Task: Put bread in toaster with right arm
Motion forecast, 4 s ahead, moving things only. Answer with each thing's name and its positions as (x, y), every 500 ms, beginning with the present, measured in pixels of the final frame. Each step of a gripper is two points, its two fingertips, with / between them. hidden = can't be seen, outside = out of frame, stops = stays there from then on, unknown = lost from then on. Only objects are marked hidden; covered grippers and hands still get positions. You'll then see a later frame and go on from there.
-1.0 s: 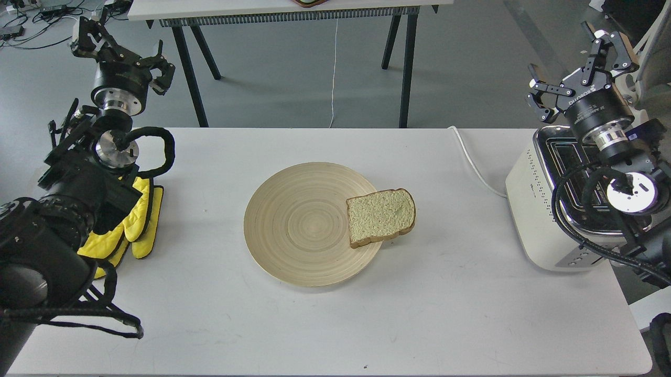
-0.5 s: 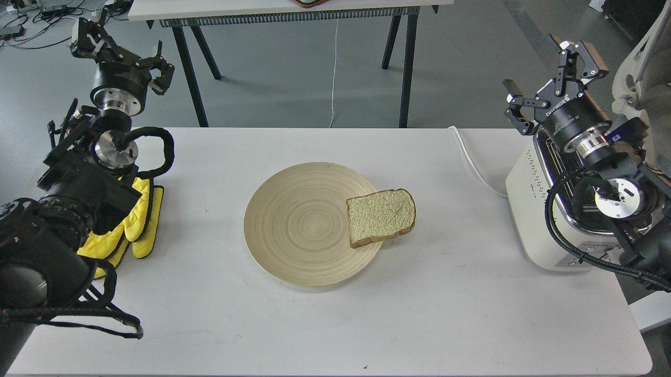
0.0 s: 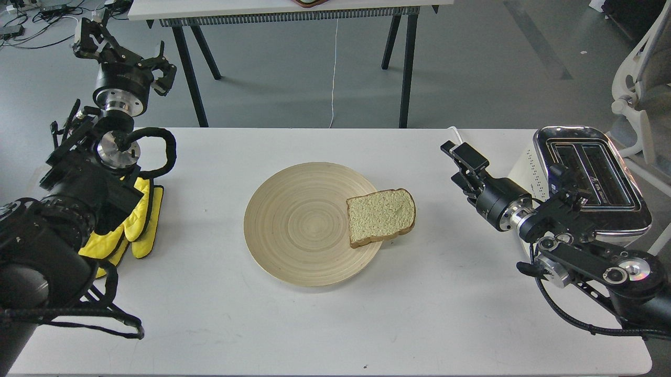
slice of bread: (381, 217) (381, 217) (425, 186) (486, 144) (609, 121) (628, 140) (605, 159) (583, 171) (576, 177)
robot's right gripper: (445, 150)/(456, 177) (410, 188)/(422, 205) (401, 210)/(403, 212) (449, 147)/(450, 148) (640, 103)/(644, 104) (648, 129)/(651, 129) (611, 143)/(629, 148) (582, 94)/(610, 112) (534, 10)/(521, 57)

